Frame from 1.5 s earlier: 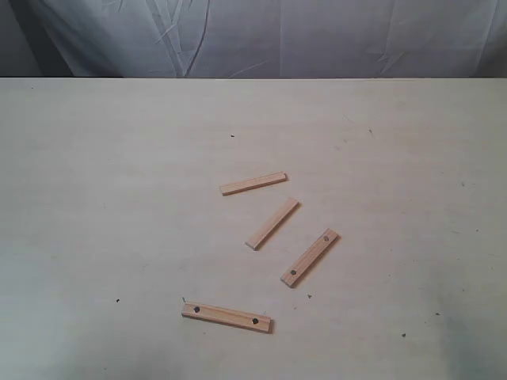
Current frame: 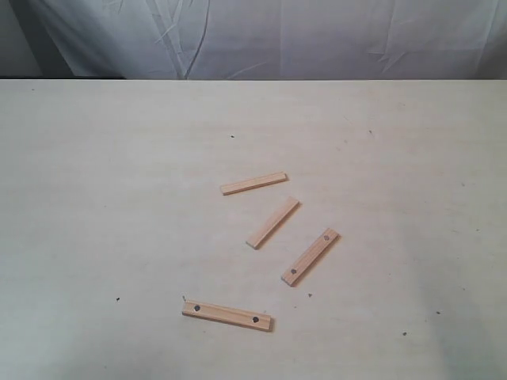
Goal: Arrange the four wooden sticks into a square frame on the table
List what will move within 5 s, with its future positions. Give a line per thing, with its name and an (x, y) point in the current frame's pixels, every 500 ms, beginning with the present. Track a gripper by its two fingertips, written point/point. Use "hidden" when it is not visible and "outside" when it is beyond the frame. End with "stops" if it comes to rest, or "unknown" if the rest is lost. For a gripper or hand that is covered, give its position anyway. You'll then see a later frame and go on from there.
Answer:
plain wooden stick: (253, 184) (253, 184) (253, 184) (253, 184) (253, 184) (253, 184) (254, 183) (257, 182) (262, 179) (263, 178) (265, 176)
robot's left gripper: outside outside outside outside outside (34, 122)/(35, 122) (78, 194)/(78, 194) (81, 191)/(82, 191) (83, 189)/(83, 189) stops
robot's right gripper: outside outside (477, 201)/(477, 201) (474, 209)/(474, 209) (374, 150)/(374, 150) (262, 152)/(262, 152) (251, 180)/(251, 180) (273, 171)/(273, 171) (263, 150)/(270, 148) (257, 181)/(257, 161) (262, 179)/(262, 178)

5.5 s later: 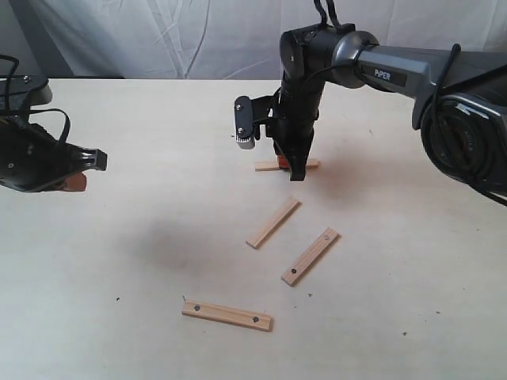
wooden stick with two dark dots: (311, 257) (311, 257) (311, 257) (311, 257) (311, 257) (318, 262) (311, 241) (300, 246) (297, 245) (310, 250) (338, 255)
robot's left gripper: (84, 185)/(84, 185) (84, 183)/(85, 183) (136, 190)/(136, 190) (162, 186)/(162, 186) stops
robot's right gripper: (285, 167)/(284, 167) (282, 125)/(293, 119) (303, 161)/(326, 161) (304, 234)/(342, 247) (291, 242)/(328, 258) (306, 264)/(321, 271) (307, 242)/(313, 244) (292, 239)/(322, 245) (289, 232)/(314, 238) (298, 250)/(314, 253) (360, 254)/(376, 253)

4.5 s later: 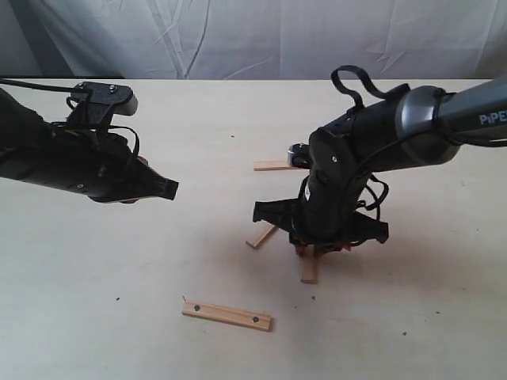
wooden stick with two dark dots: (310, 250) (338, 255) (367, 260) (372, 261) (372, 261) (367, 261) (357, 260) (355, 260) (352, 260) (346, 260) (345, 260)
robot's right gripper: (298, 250)/(314, 253) (360, 254)/(376, 253) (351, 252)/(387, 250) (340, 254)/(371, 252) (335, 252)/(368, 251) (330, 260)/(363, 260) (316, 251)/(348, 254) (327, 256)/(359, 254) (329, 260)/(362, 258) (332, 253)/(364, 251) (318, 252)/(351, 254)

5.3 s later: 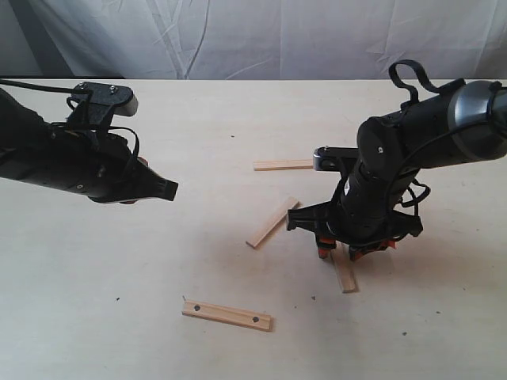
wooden stick with two dark dots: (341, 260) (341, 260) (339, 260) (338, 260) (338, 259) (337, 256) (333, 244) (329, 231) (284, 182) (233, 140) (208, 150)
robot's left gripper: (162, 188)/(162, 188) (162, 188)/(162, 188) (162, 188)/(162, 188) (162, 188)/(162, 188) (162, 188)/(162, 188) (162, 188)/(162, 188) (162, 188)/(162, 188) (164, 190)/(165, 190) (194, 111)/(194, 111) (199, 106)/(209, 83) (209, 116)/(219, 92)
robot's right gripper: (320, 253)/(352, 254) (318, 251)/(350, 252) (313, 253)/(346, 257) (310, 243)/(343, 247) (304, 250)/(336, 252) (311, 254)/(344, 254) (313, 258)/(345, 258) (318, 255)/(334, 255) (291, 190)/(301, 194) (223, 134)/(229, 143) (194, 152)/(200, 160)

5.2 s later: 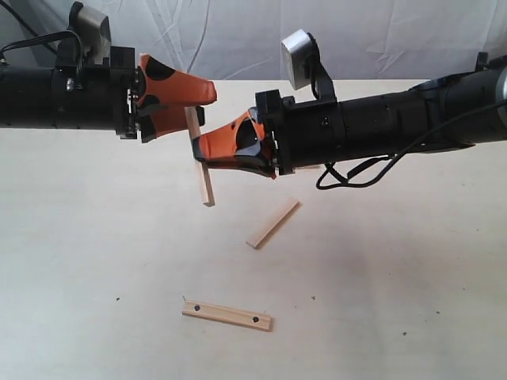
wooden stick with two dark dots: (199, 154) (196, 140) (194, 139) (182, 139) (156, 143) (161, 144) (185, 144) (211, 140) (189, 133) (166, 125) (179, 135)
robot's left gripper: (209, 116)/(219, 92) (224, 114)/(230, 99) (221, 107)/(224, 97) (203, 117)/(209, 107) (164, 132)/(172, 121) (173, 135)/(180, 123) (174, 125)/(184, 106) (181, 115)/(194, 83) (188, 96)/(192, 81) (178, 106)/(180, 102) (197, 122)/(200, 118)
robot's right gripper: (192, 149)/(199, 157) (188, 132)/(194, 140) (187, 131)/(194, 138) (205, 123)/(221, 143) (171, 161)/(209, 151) (165, 174)/(182, 167) (184, 162)/(191, 162) (196, 126)/(201, 129) (179, 125)/(182, 129) (191, 134)/(221, 146) (166, 152)/(205, 141)

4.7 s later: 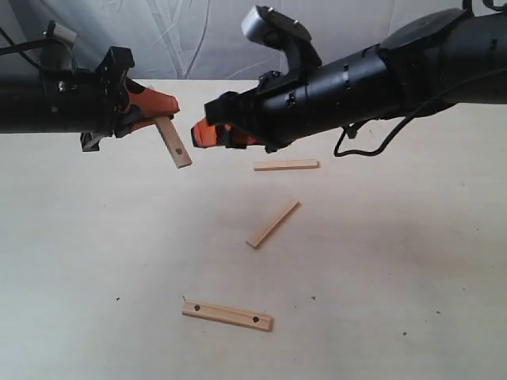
wooden stick with two dark dots: (165, 127) (186, 139) (208, 151) (298, 147) (321, 164) (316, 173) (311, 176) (307, 179) stops
robot's left gripper: (176, 110)/(179, 106) (198, 122)/(201, 118) (166, 103)/(172, 89) (145, 106)/(150, 96) (206, 150)/(207, 150) stops
robot's right gripper: (189, 140)/(221, 141) (174, 159)/(210, 150) (184, 167)/(201, 164) (301, 142)/(317, 143) (308, 181)/(322, 182) (304, 187)/(318, 188) (303, 186)/(317, 187) (298, 188)/(315, 188) (291, 180)/(317, 181) (295, 172)/(320, 170) (298, 186)/(323, 184)

